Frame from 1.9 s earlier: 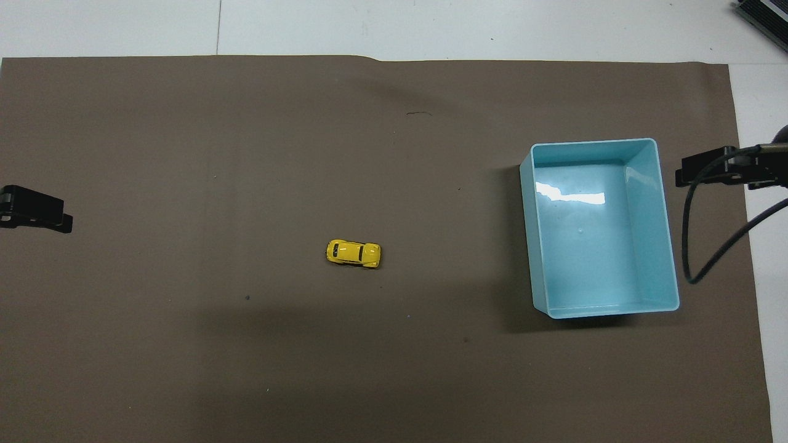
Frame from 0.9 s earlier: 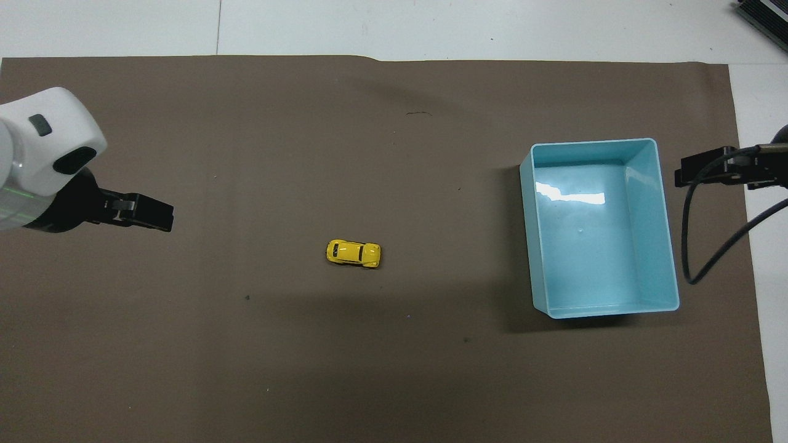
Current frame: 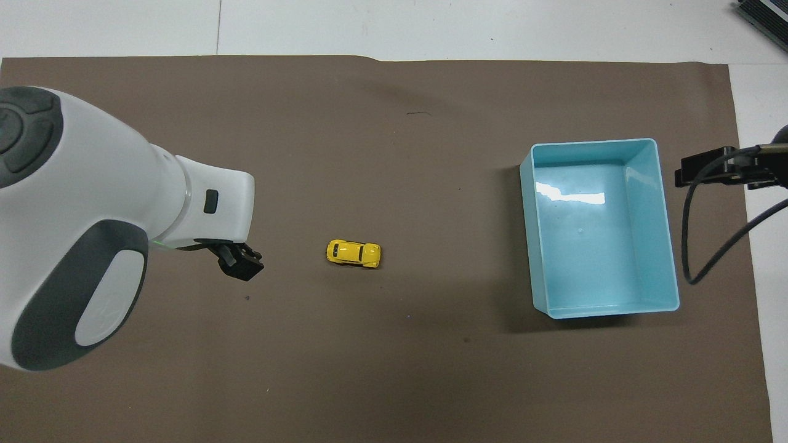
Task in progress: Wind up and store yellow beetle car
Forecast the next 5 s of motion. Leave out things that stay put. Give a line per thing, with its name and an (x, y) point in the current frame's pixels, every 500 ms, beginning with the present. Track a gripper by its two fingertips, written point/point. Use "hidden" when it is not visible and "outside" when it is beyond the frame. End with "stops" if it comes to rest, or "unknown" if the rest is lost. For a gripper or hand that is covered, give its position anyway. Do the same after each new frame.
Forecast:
robot's left gripper: (251, 255)/(212, 209) (247, 265)/(228, 210) (294, 264)/(282, 211) (341, 259)/(335, 211) (346, 267)/(342, 222) (356, 276)/(354, 234) (353, 260)/(352, 240) (350, 260)/(348, 239) (324, 255)/(323, 235) (292, 248)/(292, 228) (271, 245)/(270, 225)

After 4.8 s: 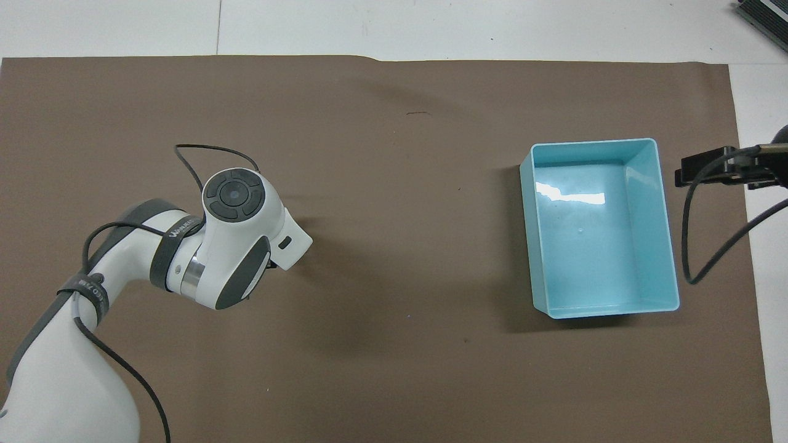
yellow toy beetle car: hidden hidden hidden (357, 241) (476, 241) (501, 241) stops
robot's left gripper: (274, 245)/(273, 225) (270, 245)/(269, 225) (270, 245)/(269, 225) (264, 259)/(261, 217) (258, 244)/(251, 200) (210, 201)/(182, 158) (157, 164)/(103, 145) (110, 166)/(49, 170) (83, 184)/(15, 187) (81, 189)/(12, 192) (74, 195)/(5, 200)
robot's right gripper: (750, 180)/(682, 178) (750, 180)/(682, 178) (750, 180)/(682, 178) (750, 180)/(682, 178) (750, 180)/(681, 178) (744, 184)/(675, 183) (737, 179)/(678, 206) (674, 183)/(645, 241) (615, 177)/(598, 236) (569, 185)/(558, 240) (546, 191)/(540, 245)

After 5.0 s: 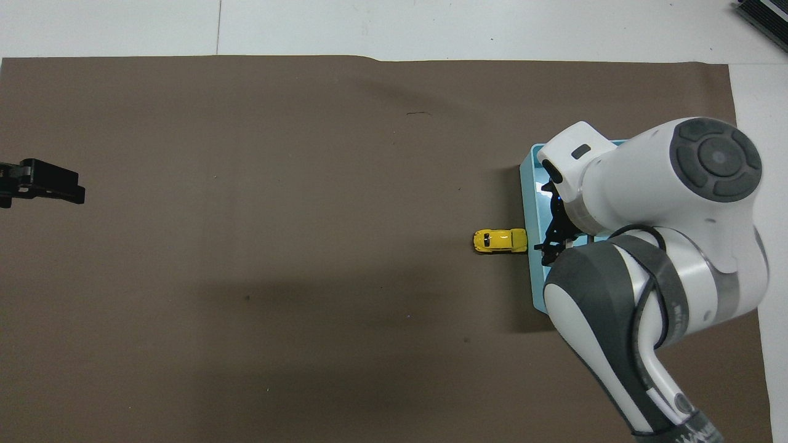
yellow toy beetle car: (501, 241) (501, 241) (501, 241) (501, 241) (501, 241) (501, 241) (501, 238) (495, 228) (485, 214) (501, 208) (558, 212)
robot's right gripper: (547, 191)/(541, 244) (531, 202)/(527, 253) (520, 207)/(516, 254) (508, 211)/(505, 256) (501, 212)/(499, 253) (501, 221)/(499, 253) (500, 228)/(499, 247) (495, 218)/(494, 237) (483, 201)/(482, 222) (498, 194)/(497, 216) (564, 197)/(565, 220)

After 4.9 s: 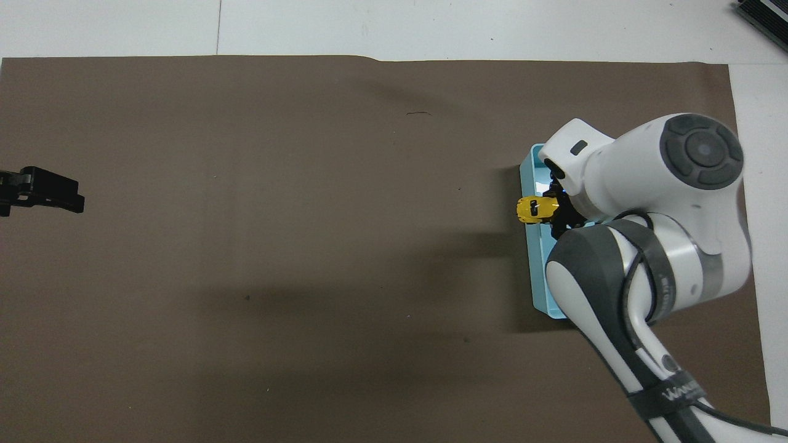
yellow toy beetle car: (547, 209) (604, 221) (607, 232) (599, 236) (591, 241) (585, 243) stops
robot's right gripper: (549, 195)/(549, 218) (605, 209)/(608, 231) (608, 220)/(612, 242) (598, 223)/(601, 243) (592, 229)/(594, 249) (588, 230)/(590, 249) (589, 214)/(591, 257) (614, 193)/(606, 241) (663, 179)/(633, 227) (700, 184)/(643, 207) (715, 194)/(650, 188)

